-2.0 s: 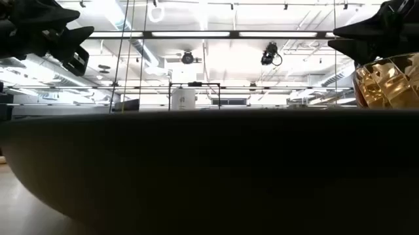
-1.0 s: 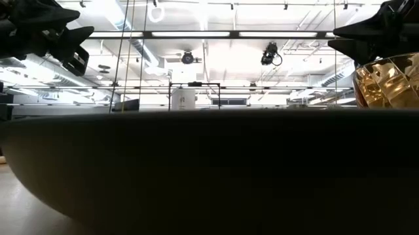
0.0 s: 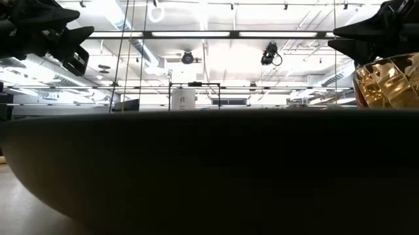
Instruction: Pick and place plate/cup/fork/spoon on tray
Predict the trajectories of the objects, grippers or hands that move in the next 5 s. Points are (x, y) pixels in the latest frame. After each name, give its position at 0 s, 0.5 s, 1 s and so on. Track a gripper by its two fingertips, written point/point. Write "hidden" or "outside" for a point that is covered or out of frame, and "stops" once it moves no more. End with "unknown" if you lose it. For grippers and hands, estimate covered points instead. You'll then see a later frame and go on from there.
gold faceted cup: (398, 115) (398, 115) (398, 115) (398, 115) (398, 115) (398, 115) (398, 115) (398, 115) (397, 115) (396, 113) (391, 108)
robot's right gripper: (332, 35)/(328, 45) (337, 19)/(330, 29) (319, 9)/(315, 19) (316, 53)/(313, 60) (340, 50)/(332, 58) (363, 51)/(347, 61) (392, 67)/(365, 77) (381, 80)/(361, 87) (371, 81)/(359, 85) (367, 82)/(359, 85) (370, 84)/(369, 84)

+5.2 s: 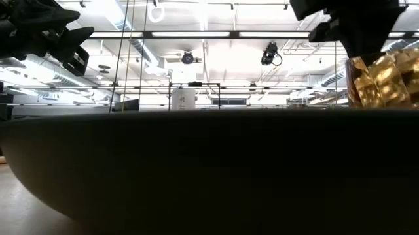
gold faceted cup: (389, 104) (329, 84) (283, 107) (280, 123) (291, 129) hidden hidden hidden hidden hidden hidden
robot's right gripper: (364, 74)/(364, 74) (317, 68)/(317, 68) (280, 90)/(280, 90) (282, 107)/(282, 107) (292, 116)/(292, 116) (291, 117)/(291, 117) (291, 108)/(293, 110) (252, 97)/(254, 100) (244, 96)/(244, 101) (255, 77)/(257, 86) (279, 61)/(283, 77)

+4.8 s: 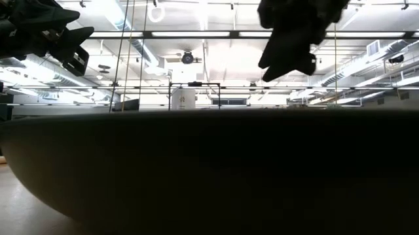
dark round plate: (236, 171) (236, 171) (236, 171) (236, 171) (236, 171) (236, 171) (236, 171) (236, 171) (236, 171) (236, 171) (253, 171)
robot's left gripper: (92, 31)/(79, 17) (92, 31)/(79, 17) (95, 47)/(83, 36) (95, 46)/(83, 37) (94, 41)/(82, 28) (77, 63)/(61, 50) (60, 70)/(41, 55) (57, 83)/(40, 68) (58, 87)/(42, 72) stops
robot's right gripper: (263, 66)/(267, 78) (308, 48)/(310, 68) (332, 82)/(342, 102) (369, 117)/(377, 130) (353, 118)/(358, 129) (365, 133)/(369, 143) (381, 124)/(384, 135) (390, 147)/(399, 160) (362, 101)/(375, 124) (348, 143)/(363, 158) (359, 159)/(365, 165)

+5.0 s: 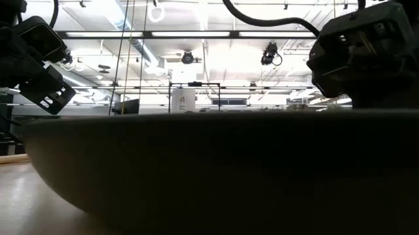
dark round plate: (253, 171) (255, 75) (285, 67) (293, 110) (291, 132) (287, 144) stops
robot's left gripper: (59, 86)/(43, 72) (59, 86)/(43, 72) (60, 85)/(43, 71) (59, 85)/(43, 71) (59, 85)/(43, 71) (59, 86)/(43, 71) (62, 85)/(46, 71) (66, 71)/(51, 54) (67, 71)/(54, 53) (67, 71)/(54, 53) (68, 68)/(55, 50)
robot's right gripper: (359, 159)/(365, 165) (356, 147)/(356, 147) (343, 96)/(343, 96) (354, 115)/(354, 115) (341, 134)/(342, 135) (338, 137)/(347, 141) (335, 124)/(343, 128) (312, 91)/(318, 98) (307, 77)/(312, 86) (309, 73)/(314, 82) (310, 73)/(314, 82)

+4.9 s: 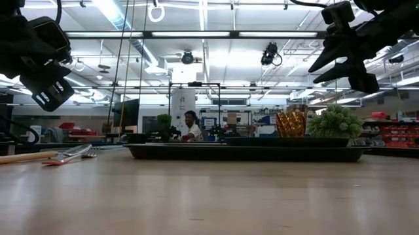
fork with red handle: (73, 157) (73, 157) (73, 157) (73, 157) (73, 157) (71, 157) (68, 157) (58, 155) (122, 108) (181, 138) (188, 148)
robot's left gripper: (67, 71)/(54, 53) (33, 26)/(8, 1) (72, 100)/(71, 88) (72, 129)/(80, 123) (76, 131)/(87, 128) (73, 153)/(85, 153) (72, 159)/(80, 159) (71, 157)/(72, 156) (127, 108)/(128, 108) (185, 135)/(186, 134) (189, 146)/(190, 146)
robot's right gripper: (310, 73)/(314, 82) (289, 40)/(291, 51) (264, 32)/(264, 41) (249, 46)/(251, 50) (244, 56)/(245, 60) (253, 35)/(251, 42) (263, 22)/(259, 30) (267, 18)/(262, 27) (265, 18)/(261, 27) (264, 16)/(260, 26) (266, 14)/(261, 23)

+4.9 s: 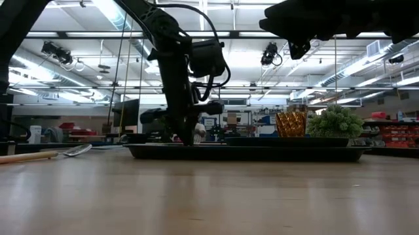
spoon with wooden handle: (43, 155) (43, 155) (43, 155) (43, 155) (43, 155) (43, 155) (43, 155) (43, 155) (47, 151) (96, 123) (150, 117)
robot's left gripper: (189, 146)/(190, 146) (188, 146)/(191, 146) (173, 141)/(180, 141) (108, 104)/(111, 104) (47, 135)/(48, 135) (53, 139)/(64, 140) (49, 150)/(61, 149) (47, 157)/(57, 157) (50, 156)/(55, 156) (104, 122)/(108, 121) (159, 110)/(163, 110)
robot's right gripper: (266, 15)/(261, 24) (269, 10)/(263, 20) (269, 12)/(263, 22) (269, 15)/(264, 24) (272, 9)/(267, 20) (269, 9)/(264, 19) (268, 6)/(264, 17) (268, 6)/(264, 17) (268, 6)/(264, 17) (268, 3)/(264, 13) (268, 2)/(264, 13)

